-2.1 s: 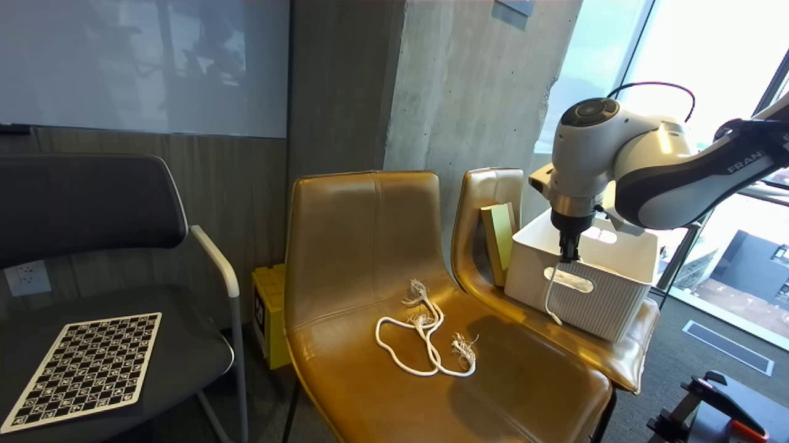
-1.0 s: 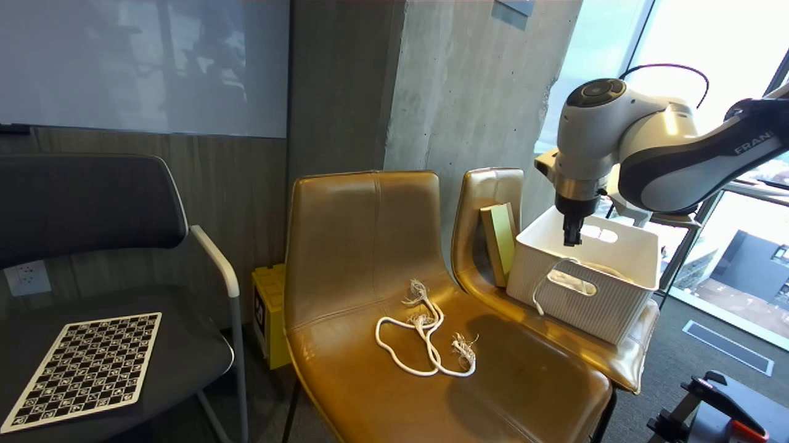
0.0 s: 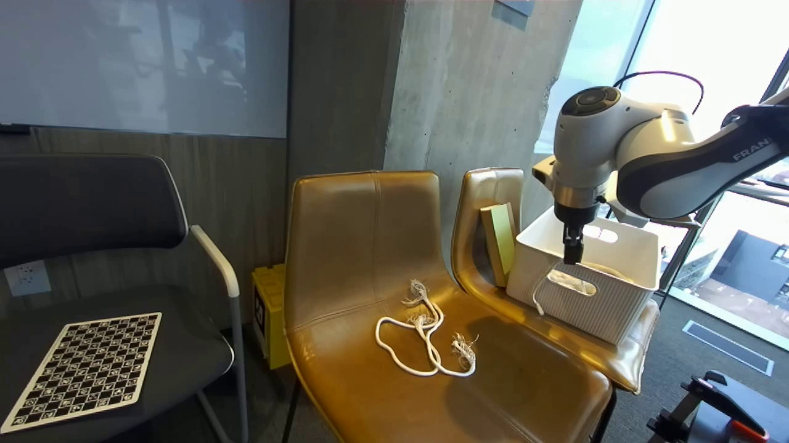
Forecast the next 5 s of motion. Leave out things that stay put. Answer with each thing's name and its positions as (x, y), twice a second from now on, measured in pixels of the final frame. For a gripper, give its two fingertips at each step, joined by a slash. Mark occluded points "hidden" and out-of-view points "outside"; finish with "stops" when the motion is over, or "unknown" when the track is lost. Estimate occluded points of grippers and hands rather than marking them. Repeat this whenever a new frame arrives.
gripper: (569, 236)/(568, 261) (567, 242)/(566, 267) (566, 257)/(566, 262) (568, 257)/(568, 261) (569, 256)/(568, 259) (569, 256)/(569, 260) (568, 252)/(567, 260) (569, 253)/(568, 257) (573, 246)/(571, 262) stops

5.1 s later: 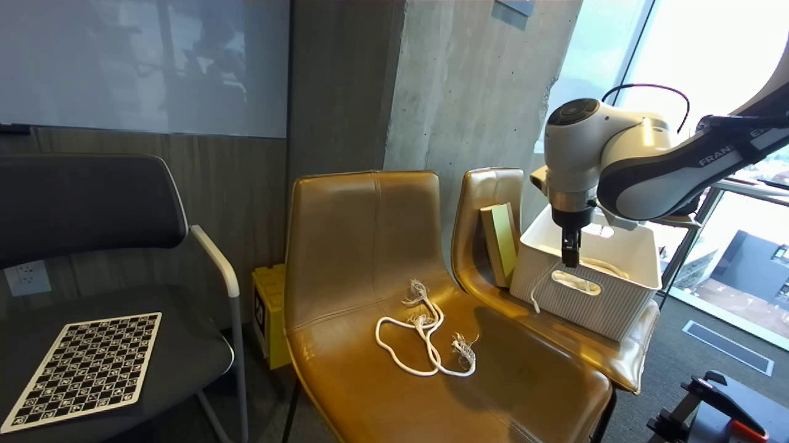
white rope: (576, 277) (576, 277) (576, 277) (578, 273) (586, 258) (588, 269) (588, 273) (588, 273) (588, 273) hidden hidden
gripper: (572, 243)/(570, 264) (572, 245)/(570, 262) (569, 251)/(568, 256) (569, 252)/(568, 253) (583, 220)/(583, 221) (596, 201)/(594, 206) (538, 247)/(532, 264) (501, 296)/(501, 331) (477, 279)/(477, 311) (467, 314)/(465, 346) (469, 365)/(469, 404)

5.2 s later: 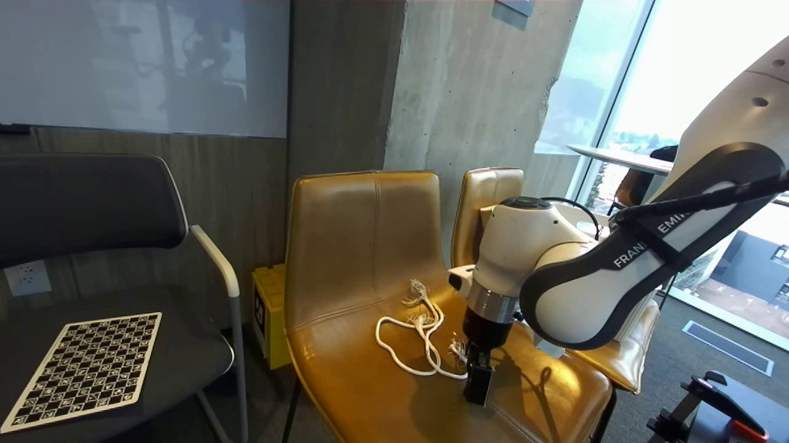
short white rope: (443, 346) (437, 340) (438, 309) (440, 273) (474, 205) (544, 134) (566, 172) (576, 237) (582, 277) stops
gripper: (467, 365)/(467, 403) (458, 362)/(457, 382) (453, 355)/(453, 355) (451, 283)/(451, 283) (480, 175)/(480, 175) (564, 97)/(564, 97) (628, 140)/(628, 140) (617, 182)/(610, 185) (564, 217)/(555, 231) (500, 243)/(495, 268) (448, 269)/(440, 295)

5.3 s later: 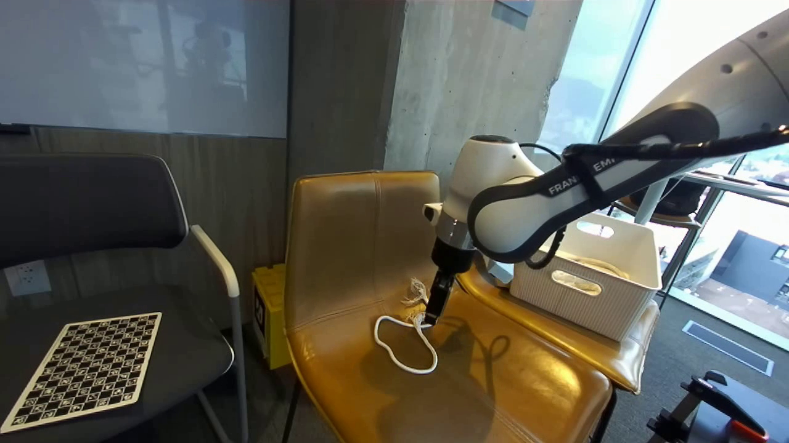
long white rope: (409, 327) (409, 327) (412, 327) (414, 323) (420, 310) (436, 283) (469, 251) (531, 205) (609, 148) (669, 109) (661, 140)
gripper: (439, 294)/(430, 321) (427, 303)/(416, 329) (425, 319)/(416, 343) (422, 328)/(418, 336) (428, 311)/(428, 311) (445, 239)/(445, 239) (481, 176)/(481, 176) (542, 112)/(542, 112) (637, 12)/(637, 12) outside outside

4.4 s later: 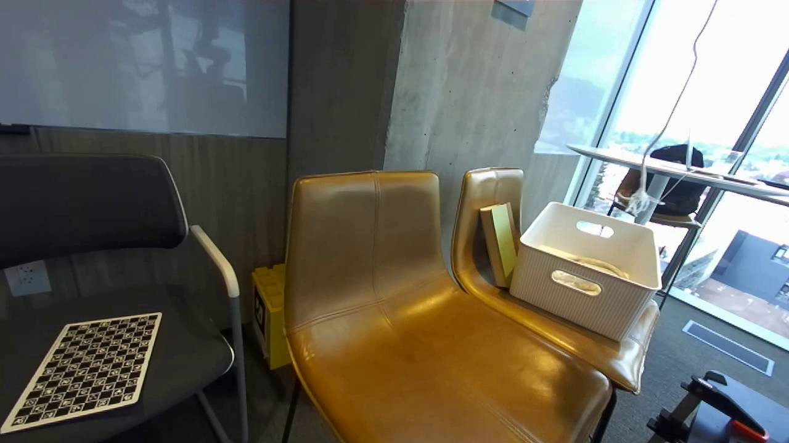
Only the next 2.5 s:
long white rope: (671, 103) (662, 134) (654, 164) (642, 197) (622, 235) (602, 273)
gripper: outside outside (684, 42)/(684, 42) (663, 88)/(663, 89) (665, 111)/(658, 114) (651, 112)/(642, 117)

